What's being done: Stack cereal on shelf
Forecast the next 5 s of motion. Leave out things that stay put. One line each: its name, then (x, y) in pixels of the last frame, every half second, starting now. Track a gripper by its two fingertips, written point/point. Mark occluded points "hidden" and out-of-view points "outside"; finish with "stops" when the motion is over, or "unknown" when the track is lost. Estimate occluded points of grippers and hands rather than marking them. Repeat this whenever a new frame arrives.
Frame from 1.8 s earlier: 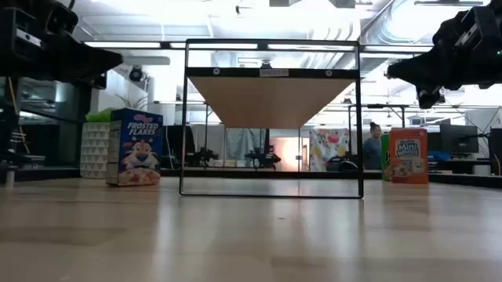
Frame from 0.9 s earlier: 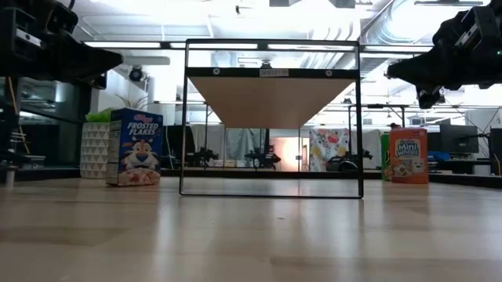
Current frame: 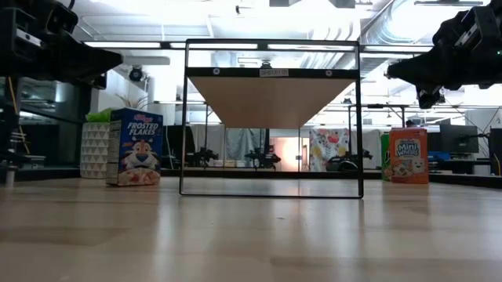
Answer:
robot's right gripper: (388, 72)/(388, 72) (388, 71)/(388, 71) (388, 71)/(388, 71) (388, 72)/(388, 72) (388, 71)/(388, 72) (388, 72)/(388, 72) (395, 25)/(395, 25) outside (395, 86)/(409, 84) (399, 122)/(413, 117) (398, 136)/(408, 129)

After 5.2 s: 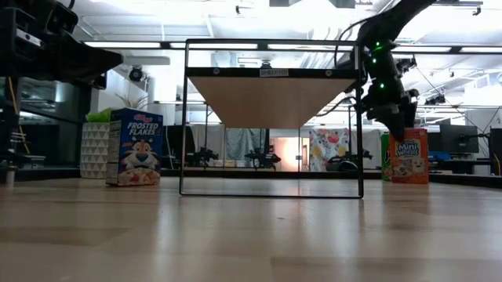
orange Mini-Wheats cereal box: (409, 156) (409, 154) (380, 88) (311, 52) (301, 86) (301, 87) hidden hidden hidden hidden hidden
robot's right gripper: (400, 142)/(409, 134) (402, 142)/(408, 138) (373, 73)/(379, 76) (312, 41)/(318, 45) (295, 77)/(302, 79) (294, 78)/(301, 80) (281, 74)/(294, 80) (280, 72)/(291, 77) (280, 49)/(288, 55) (307, 47)/(311, 50) (305, 67)/(306, 68)

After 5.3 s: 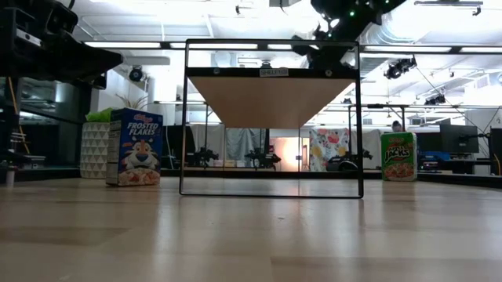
robot's left gripper: (122, 60)/(122, 60) (122, 60)/(122, 60) (122, 60)/(122, 60) (122, 60)/(122, 60) (122, 60)/(122, 60) (122, 60)/(122, 60) (122, 60)/(122, 60) (122, 60)/(122, 60) (122, 60)/(122, 60) (119, 13)/(119, 13) outside
robot's right gripper: (303, 87)/(303, 87) (295, 101)/(295, 101) (291, 102)/(291, 102) (304, 94)/(304, 94) (297, 95)/(297, 95) (294, 92)/(294, 92) (292, 94)/(292, 94) (291, 92)/(291, 92) (288, 92)/(288, 92) (300, 75)/(300, 75) (306, 50)/(306, 50)

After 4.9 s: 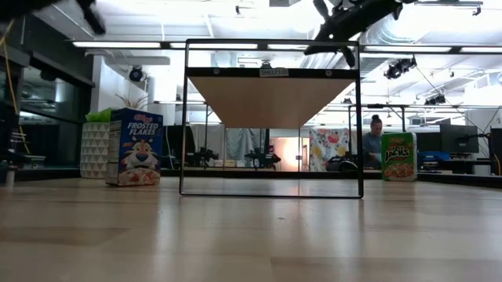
robot's left gripper: outside outside outside outside outside outside outside outside (212, 40)/(215, 39) (231, 71)/(236, 71) (238, 80)/(243, 79)
robot's right gripper: (305, 52)/(305, 52) (306, 51)/(306, 51) (308, 55)/(308, 55) (312, 62)/(312, 62) stops

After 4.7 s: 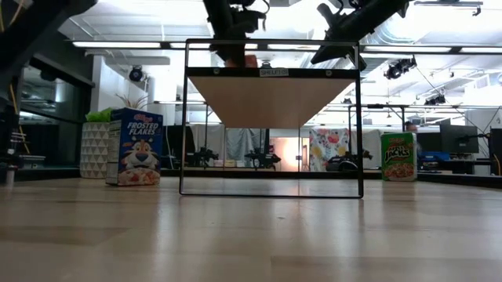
robot's left gripper: (237, 73)/(242, 72) (240, 81)/(244, 80) (241, 80)/(247, 79) (240, 66)/(247, 64) (229, 40)/(232, 38) (219, 74)/(219, 74) (226, 94)/(226, 94) (227, 95)/(227, 95) (233, 92)/(233, 92) stops
robot's right gripper: (312, 62)/(312, 62) (312, 62)/(312, 62) (312, 61)/(312, 61) (312, 62)/(312, 62) (312, 62)/(312, 62) (312, 62)/(312, 62) (312, 62)/(312, 62) (312, 63)/(312, 63) (317, 70)/(317, 70) (312, 71)/(312, 71) (292, 95)/(292, 95)

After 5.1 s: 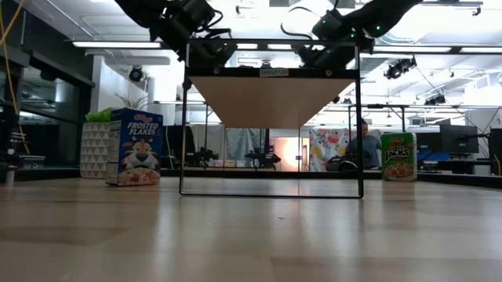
robot's left gripper: (233, 92)/(233, 92) (237, 107)/(237, 107) (240, 105)/(240, 105) (241, 104)/(241, 104) (240, 103)/(240, 103) (243, 99)/(243, 99) (243, 100)/(243, 100) (242, 100)/(242, 100) (231, 99)/(231, 99) (199, 69)/(199, 69) (168, 55)/(172, 45)
robot's right gripper: (289, 95)/(289, 95) (287, 99)/(287, 99) (281, 95)/(281, 95) (284, 96)/(284, 96) (280, 95)/(280, 95) (279, 96)/(279, 96) (279, 96)/(279, 96) (280, 96)/(280, 96) (287, 100)/(287, 100) (337, 85)/(337, 85) (349, 60)/(349, 60)

